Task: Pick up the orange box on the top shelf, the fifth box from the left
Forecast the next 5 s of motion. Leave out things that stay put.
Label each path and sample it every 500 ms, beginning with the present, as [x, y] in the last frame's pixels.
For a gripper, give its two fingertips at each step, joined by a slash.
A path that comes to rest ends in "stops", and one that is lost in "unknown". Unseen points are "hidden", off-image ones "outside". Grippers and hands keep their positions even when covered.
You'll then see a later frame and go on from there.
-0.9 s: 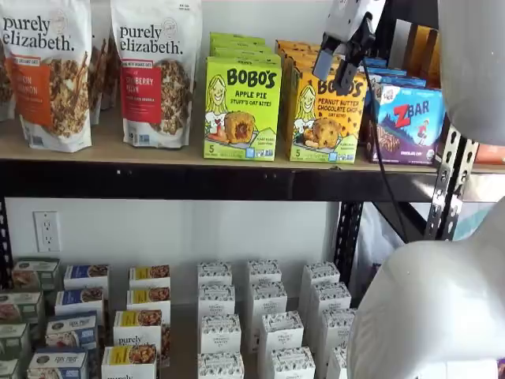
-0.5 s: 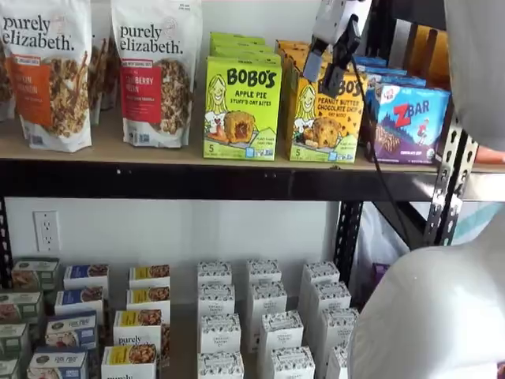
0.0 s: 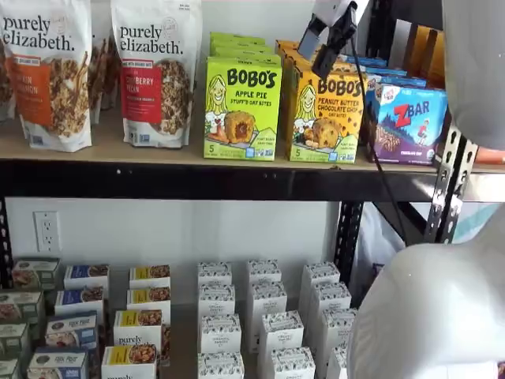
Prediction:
robot gripper: [304, 57]/[320, 76] [310, 47]/[322, 70] [314, 60]/[327, 84] [317, 73]/[331, 97] [317, 79]/[330, 103] [316, 80]/[328, 104] [317, 81]/[327, 104] stops

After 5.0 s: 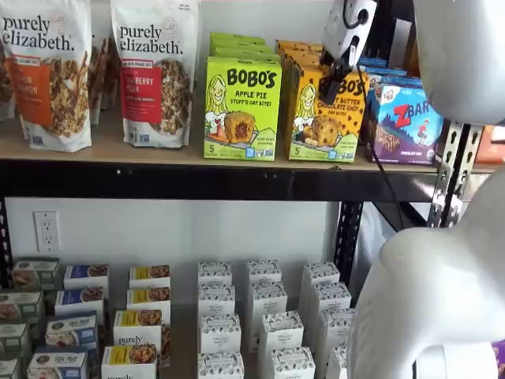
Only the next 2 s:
orange Bobo's peanut butter chocolate chip box: [327, 113] [336, 111] [347, 129] [358, 147] [368, 165]
robot gripper: [320, 84]/[326, 103] [327, 81]/[334, 99] [338, 96]/[345, 116] [348, 112]/[357, 133] [359, 127]/[368, 150]

